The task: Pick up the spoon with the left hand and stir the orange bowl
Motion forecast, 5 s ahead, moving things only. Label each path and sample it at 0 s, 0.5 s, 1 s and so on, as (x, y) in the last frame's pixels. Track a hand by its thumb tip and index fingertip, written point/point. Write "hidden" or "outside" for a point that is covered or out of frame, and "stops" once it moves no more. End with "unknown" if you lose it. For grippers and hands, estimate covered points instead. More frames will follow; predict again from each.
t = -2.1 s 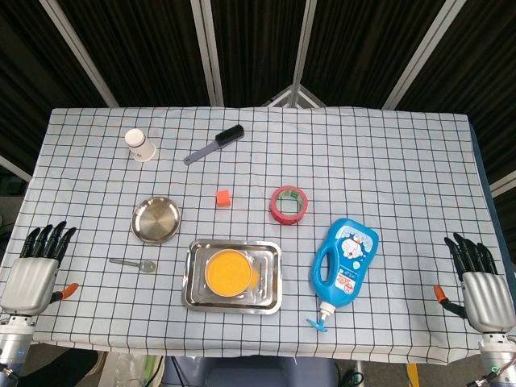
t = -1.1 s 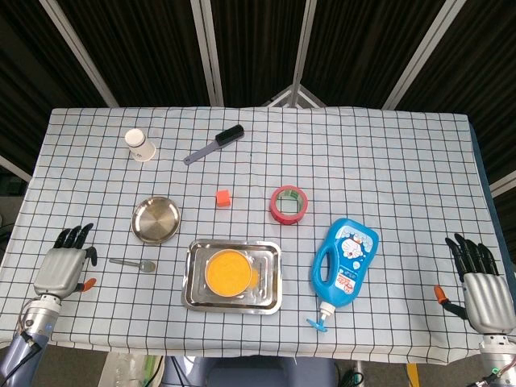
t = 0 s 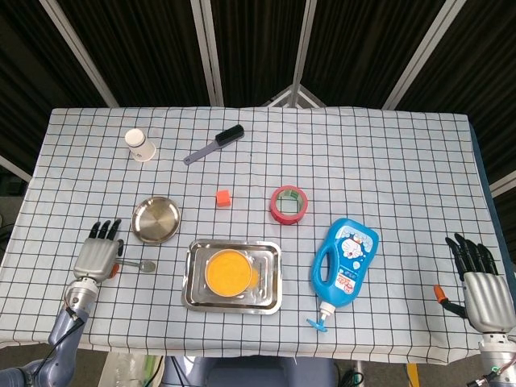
metal spoon: (135, 264) (135, 264) (135, 265) (147, 260) (176, 255) (216, 264) (220, 268) stops
left robot hand: (118, 264)/(119, 256) (121, 265)/(123, 259) (122, 264)/(124, 259) (132, 258)/(133, 253) (160, 251)/(161, 246) (200, 260)/(202, 254) (204, 263)/(207, 257) (202, 261)/(205, 255) (204, 263)/(208, 255) stops

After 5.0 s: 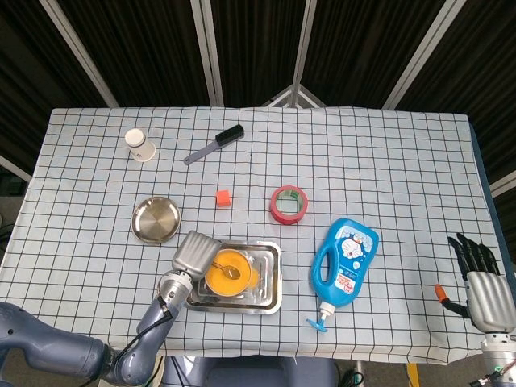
metal spoon: (220, 267) (219, 267) (220, 267) (220, 267) (220, 267) (220, 266) (220, 260) (223, 254) (227, 252) (232, 251) (234, 263)
left robot hand: (207, 263)/(211, 256) (206, 262)/(210, 256) (207, 262)/(210, 256) (207, 263)/(211, 256) (206, 262)/(210, 255) (207, 260)/(212, 253) (210, 254)/(217, 247) (216, 248)/(226, 243) (221, 244)/(231, 243) (225, 242)/(236, 243) (229, 257)/(241, 256)

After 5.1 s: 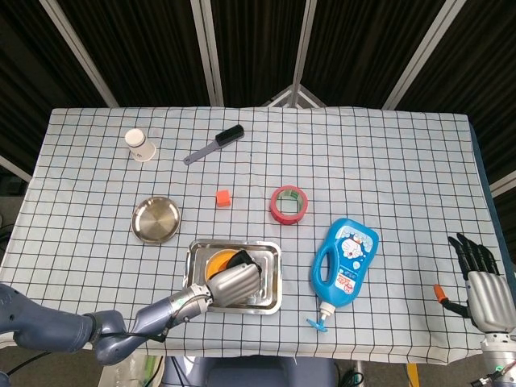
metal spoon: (235, 265) (227, 254) (227, 252) (231, 260) (228, 260) (227, 262) (228, 267) (222, 257) (224, 257) (223, 256) (220, 252)
left robot hand: (230, 259)/(242, 258) (220, 247)/(232, 246) (219, 244)/(231, 244) (224, 253)/(236, 251) (221, 253)/(233, 251) (220, 257)/(233, 254) (222, 263)/(234, 261) (213, 249)/(226, 248) (217, 250)/(230, 248) (215, 248)/(229, 246) (211, 244)/(225, 241)

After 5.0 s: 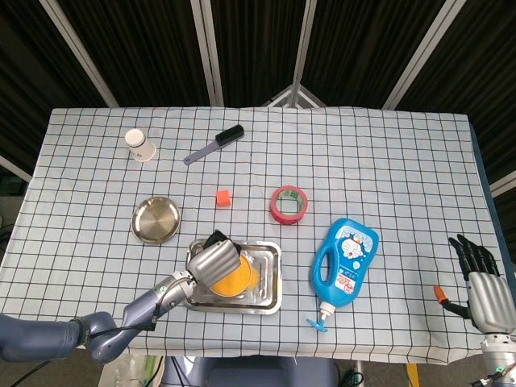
metal spoon: (220, 252) (221, 251) (226, 256) (232, 263) (229, 265) (224, 264) (219, 261) (215, 255) (194, 237) (162, 218) (151, 221)
left robot hand: (211, 244)/(225, 241) (212, 242)/(226, 240) (218, 248)/(232, 247) (225, 258)/(239, 256) (223, 260)/(237, 258) (216, 258)/(231, 256) (209, 255)/(225, 252) (205, 248)/(221, 246) (184, 234)/(195, 228) (153, 219)/(158, 211) (142, 223)/(146, 214)

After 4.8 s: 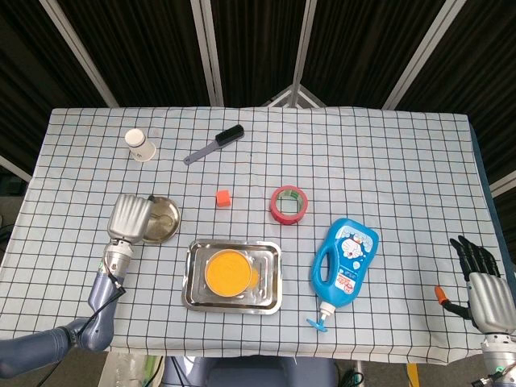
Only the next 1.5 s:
left robot hand: (143, 221)/(148, 212) (139, 225)/(143, 215) (127, 230)/(132, 206) (110, 249)/(114, 196)

